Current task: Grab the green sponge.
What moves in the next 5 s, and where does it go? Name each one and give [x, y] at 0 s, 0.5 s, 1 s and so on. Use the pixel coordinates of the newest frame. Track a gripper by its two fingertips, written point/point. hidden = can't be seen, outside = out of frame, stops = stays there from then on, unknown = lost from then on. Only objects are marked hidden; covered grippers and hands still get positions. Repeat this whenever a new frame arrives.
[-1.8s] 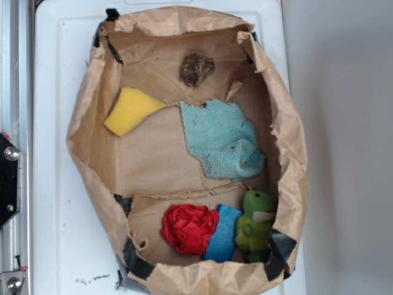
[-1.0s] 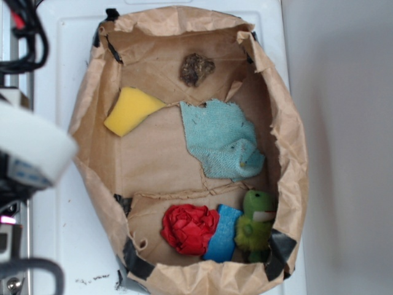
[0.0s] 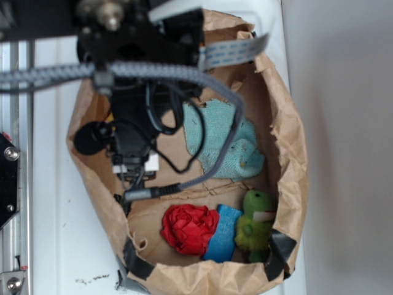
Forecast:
black robot gripper: [138, 159]/[144, 80] [150, 150]/[149, 75] [150, 149]/[145, 76] [161, 153]/[156, 79] [171, 157]/[166, 82] [174, 159]/[173, 83] [181, 157]/[179, 82] [178, 153]/[180, 78] [170, 154]/[177, 76] [162, 155]/[173, 74] [154, 155]/[167, 75]

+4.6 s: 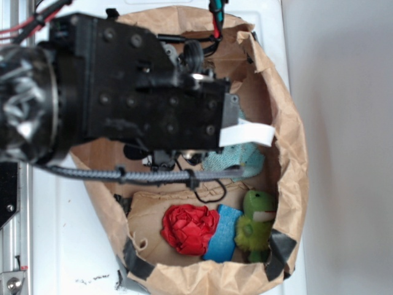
black robot gripper: [161, 155]/[172, 74] [152, 155]/[165, 75] [142, 156]/[159, 76] [133, 157]/[152, 77] [133, 152]/[149, 75] [136, 154]/[149, 77] [138, 150]/[147, 77] [142, 144]/[146, 77] [141, 141]/[142, 78] [138, 139]/[139, 87] [137, 134]/[139, 91]

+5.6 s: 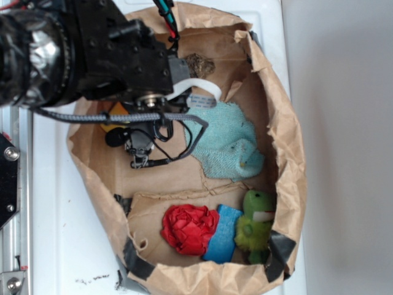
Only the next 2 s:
yellow sponge with green backing: [130, 113] [130, 116] [128, 128] hidden hidden
black robot gripper: [138, 126]/[138, 100] [138, 128]/[138, 103] [138, 141]/[136, 115] [164, 167]/[159, 140] [193, 187]/[193, 159]

